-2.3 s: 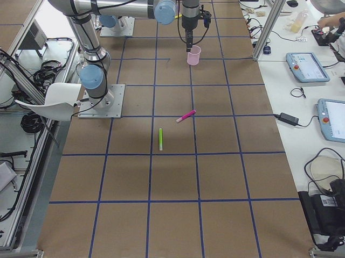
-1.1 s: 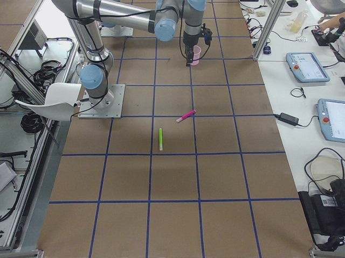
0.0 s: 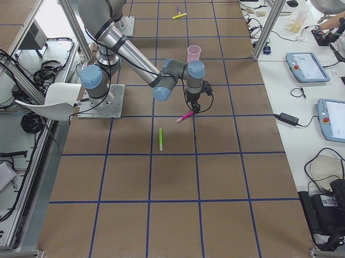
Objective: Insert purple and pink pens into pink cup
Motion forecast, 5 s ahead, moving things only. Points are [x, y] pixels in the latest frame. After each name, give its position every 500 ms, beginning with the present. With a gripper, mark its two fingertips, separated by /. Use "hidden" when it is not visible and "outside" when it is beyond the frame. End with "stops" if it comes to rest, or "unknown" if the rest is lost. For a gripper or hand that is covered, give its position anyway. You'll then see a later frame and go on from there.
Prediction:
pink pen: [186, 116] [186, 116] [186, 115] [193, 94] [200, 74] [203, 52] [204, 29] [203, 36] [201, 43] [197, 50] [196, 53]
robot's right gripper: [189, 102]/[194, 114] [190, 107]/[196, 118] [192, 113]/[194, 117] [197, 112]/[198, 114] [209, 79]/[211, 81] [211, 33]/[212, 35] [210, 20]/[211, 22] [211, 26]/[212, 28] [206, 34]/[207, 36] [205, 39]/[206, 41] [206, 35]/[210, 44]

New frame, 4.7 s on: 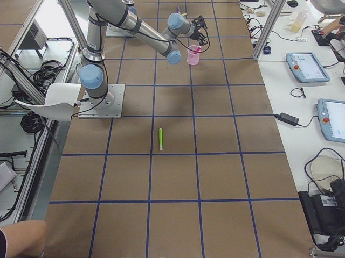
robot's left gripper: outside [183, 1]/[173, 1] [182, 6]/[172, 6] [182, 8]/[174, 8] [180, 9]/[177, 9] [180, 8]/[177, 8] [180, 3]/[179, 3] outside outside outside [181, 7]/[180, 8]
robot's right gripper: [205, 40]/[206, 42] [209, 33]/[213, 44] [213, 36]/[215, 48] [199, 38]/[200, 49] [195, 45]/[196, 56] [198, 48]/[198, 59] [199, 51]/[200, 61] [199, 55]/[200, 65] stops

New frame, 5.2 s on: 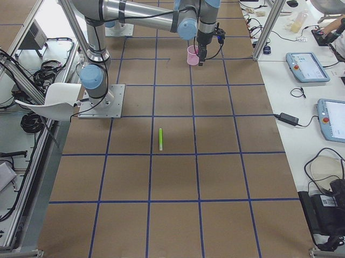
robot's left gripper: [180, 13]/[180, 14] [179, 23]/[180, 23] [182, 30]/[183, 30] [187, 33]/[188, 33] [188, 37]/[189, 37] [185, 35]/[193, 36] [189, 24]/[201, 25] [190, 12]/[199, 13] [187, 0]/[191, 5] outside outside

